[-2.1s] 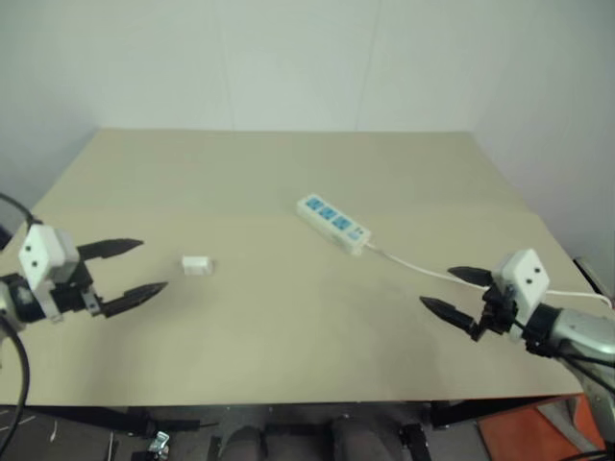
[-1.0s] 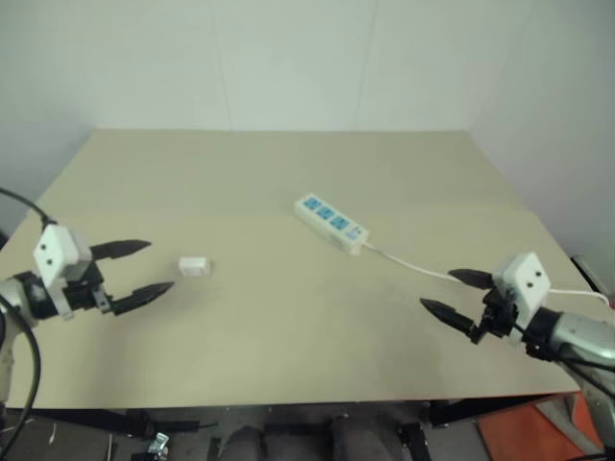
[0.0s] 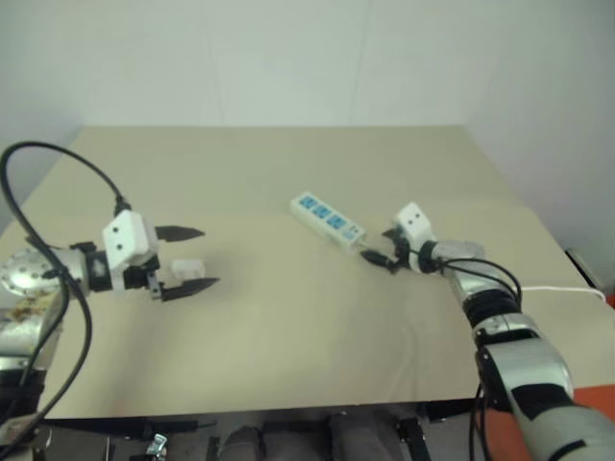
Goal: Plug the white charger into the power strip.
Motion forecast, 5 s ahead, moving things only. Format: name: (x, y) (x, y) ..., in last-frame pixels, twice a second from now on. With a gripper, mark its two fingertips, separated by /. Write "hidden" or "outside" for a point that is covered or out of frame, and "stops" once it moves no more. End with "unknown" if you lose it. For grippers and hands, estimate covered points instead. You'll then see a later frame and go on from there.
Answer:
white power strip with blue sockets: (331, 223) (329, 224) (328, 233) (327, 251) (326, 270) (326, 270) (324, 271) (316, 282) (300, 303) (291, 315) (290, 313)
left gripper: (206, 233)/(220, 279) (210, 234)/(224, 279) (213, 234)/(226, 279) (215, 234)/(228, 279) (216, 234)/(229, 279) (213, 233)/(226, 277) (211, 230)/(227, 272) (211, 227)/(224, 267) (209, 236)/(211, 270) (207, 242)/(203, 274) (204, 246)/(199, 278)
right gripper: (381, 233)/(359, 252) (372, 245)/(362, 255) (366, 256)/(359, 264) (366, 266)/(349, 281) (365, 276)/(339, 299) (359, 279)/(331, 300) (357, 281)/(328, 302) (351, 286)/(328, 310) (340, 298)/(323, 330) (333, 305)/(320, 342) (332, 305)/(318, 340)

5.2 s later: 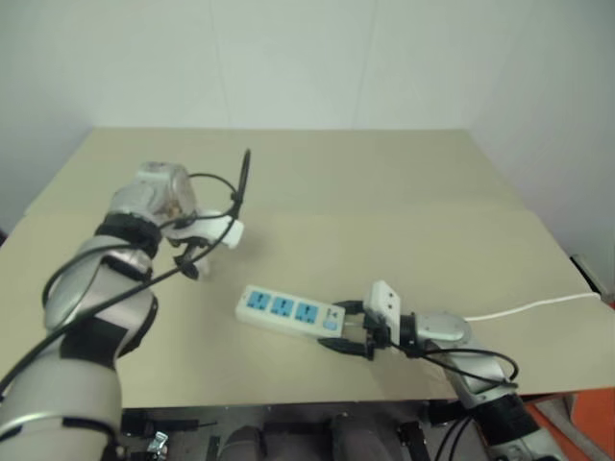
white charger: (195, 266) (195, 266) (207, 258) (236, 236) (268, 254) (283, 281) (289, 294) (291, 303) (292, 306) (293, 309) (294, 312)
white power strip with blue sockets: (290, 312) (290, 312) (290, 312) (287, 313) (282, 312) stops
left gripper: (203, 248)/(197, 279) (206, 258)/(204, 278) (223, 251)/(220, 267) (253, 223)/(252, 239) (283, 235)/(282, 251) (295, 261)/(294, 278) (301, 276)/(299, 292) (303, 285)/(301, 301) (304, 289)/(303, 304) (306, 292)/(304, 308) (307, 295)/(305, 312)
right gripper: (332, 304)/(317, 340) (332, 304)/(316, 340) (332, 304)/(316, 340) (328, 301)/(316, 338) (322, 295)/(314, 333) (318, 295)/(311, 332) stops

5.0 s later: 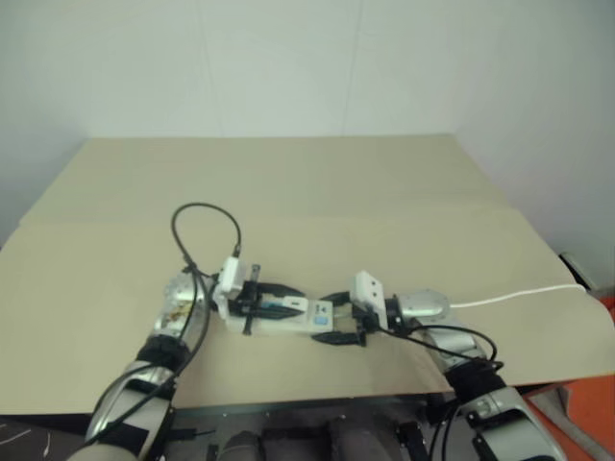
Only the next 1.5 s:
left gripper: (307, 295)/(305, 312) (302, 293)/(297, 327) (274, 285)/(270, 333) (230, 279)/(230, 328)
right gripper: (318, 299)/(310, 336) (317, 300)/(309, 338) (318, 302)/(310, 341) (332, 298)/(326, 338)

